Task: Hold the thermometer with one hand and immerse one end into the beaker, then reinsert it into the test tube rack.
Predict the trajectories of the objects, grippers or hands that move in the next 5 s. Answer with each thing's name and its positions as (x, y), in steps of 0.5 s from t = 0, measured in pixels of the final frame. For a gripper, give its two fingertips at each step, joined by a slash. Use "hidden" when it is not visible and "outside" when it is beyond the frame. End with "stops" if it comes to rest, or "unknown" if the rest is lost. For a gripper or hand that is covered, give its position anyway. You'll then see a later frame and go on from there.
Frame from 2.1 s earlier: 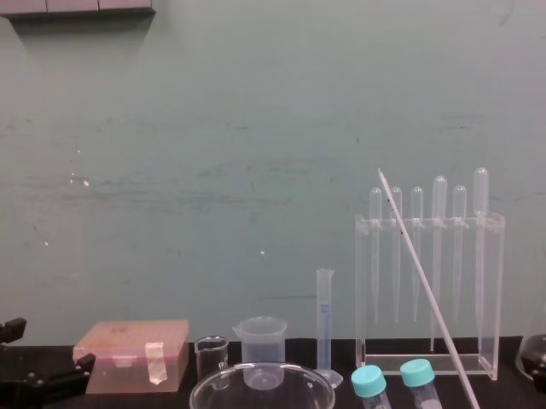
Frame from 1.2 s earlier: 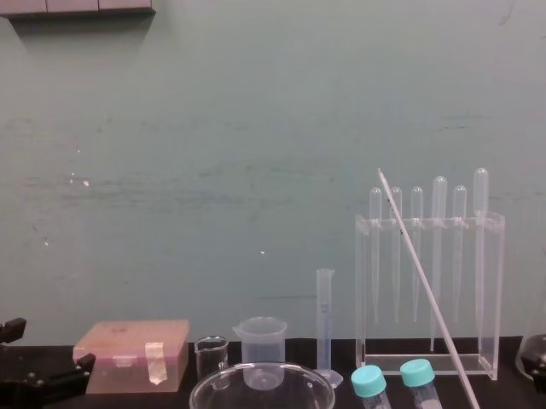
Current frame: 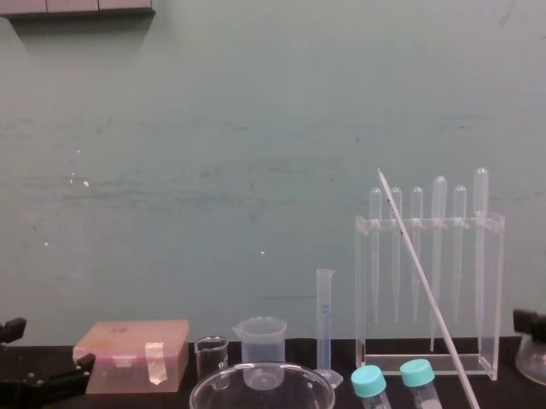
glass thermometer with red bulb: (433, 300) (433, 300) (433, 300) (433, 300) (433, 300) (433, 300) (429, 294) (434, 257) (446, 166) (347, 81) (231, 132)
right gripper: (516, 320)/(544, 300) (448, 269)/(493, 258) (387, 233)/(443, 228) (357, 251)/(413, 243) (360, 249)/(411, 242) (370, 248)/(399, 244) (380, 238)/(386, 236) (387, 176)/(392, 177) (435, 64)/(439, 68) outside outside

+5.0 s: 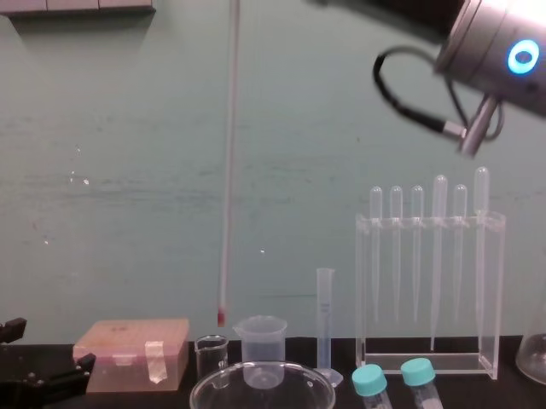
glass thermometer with red bulb: (231, 132) (239, 239) (238, 271) (240, 272) stops
right gripper: outside (195, 152)/(201, 154) (195, 204)/(201, 202) (197, 206)/(203, 204) (199, 207)/(205, 205) (199, 203)/(205, 201) stops

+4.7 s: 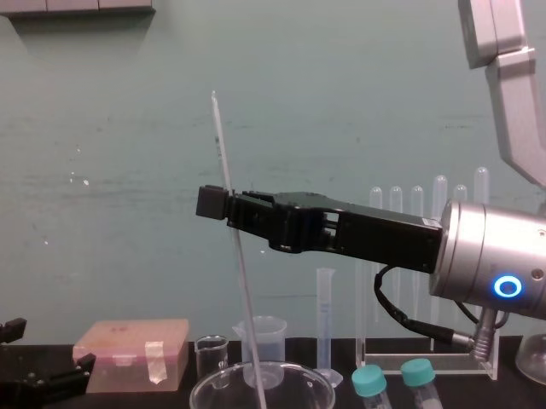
glass thermometer with red bulb: (242, 268) (243, 269) (243, 270) (243, 270) (242, 270) (242, 271) (243, 273) (248, 210) (317, 68) (452, 139) (498, 198)
right gripper: (199, 202)/(205, 199) (199, 203)/(205, 201) (199, 204)/(205, 202) (199, 205)/(205, 203) (199, 205)/(205, 202) (199, 206)/(205, 203) (200, 207)/(206, 204) (207, 114)/(213, 117) outside (450, 30)/(455, 35) (468, 88)/(472, 92)

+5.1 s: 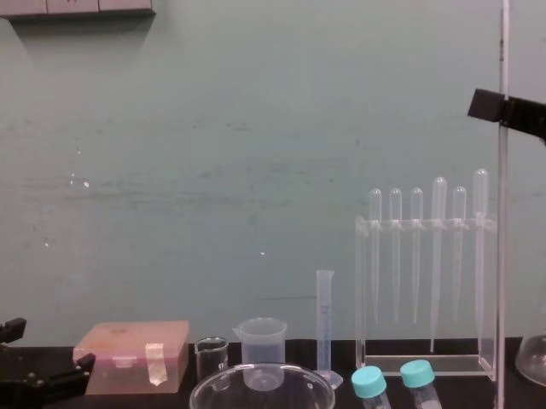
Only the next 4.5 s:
glass thermometer with red bulb: (502, 209) (485, 239) (479, 275) (460, 285) (440, 295) (429, 301) stops
right gripper: (473, 102)/(477, 106) (450, 145)/(455, 147) (444, 210)/(448, 209) (437, 214)/(448, 211) (431, 217)/(448, 213) (426, 215)/(452, 210) (423, 210)/(458, 204) outside outside outside

